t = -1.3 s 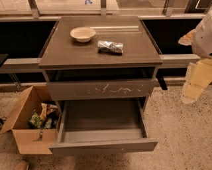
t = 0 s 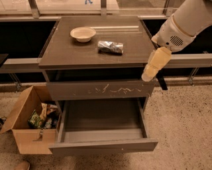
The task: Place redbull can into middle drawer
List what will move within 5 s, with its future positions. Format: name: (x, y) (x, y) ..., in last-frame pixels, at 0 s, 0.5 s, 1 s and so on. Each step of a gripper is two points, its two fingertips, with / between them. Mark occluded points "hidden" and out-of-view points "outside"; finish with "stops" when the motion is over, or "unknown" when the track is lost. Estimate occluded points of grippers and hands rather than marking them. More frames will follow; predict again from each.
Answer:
silver redbull can: (110, 47) (110, 47) (110, 47) (110, 47) (110, 47) (110, 47) (110, 47) (111, 46) (116, 42) (120, 44) (120, 55)
robot gripper: (145, 79)/(145, 72) (143, 73)/(143, 66) (136, 63)/(137, 56) (126, 55)/(127, 47) (115, 53)/(117, 45) (111, 56)/(114, 47) (111, 55)/(113, 47) (114, 52)/(116, 44) (119, 49)/(122, 40) (123, 52)/(126, 42) (124, 63)/(127, 52)

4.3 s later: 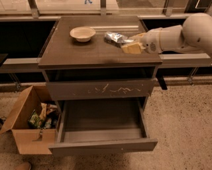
silver redbull can: (119, 40) (120, 51) (121, 63) (123, 75) (127, 88) (131, 101) (126, 111) (117, 120) (112, 123) (109, 123) (108, 126)
robot gripper: (123, 48)/(126, 39) (124, 60)/(127, 49) (125, 71)/(128, 59) (127, 82)/(129, 70) (131, 95)/(133, 83) (135, 107)/(136, 96) (131, 117)/(131, 107) (122, 125)/(123, 116) (116, 127)/(117, 119) (112, 127)/(114, 120) (113, 129)/(116, 118)

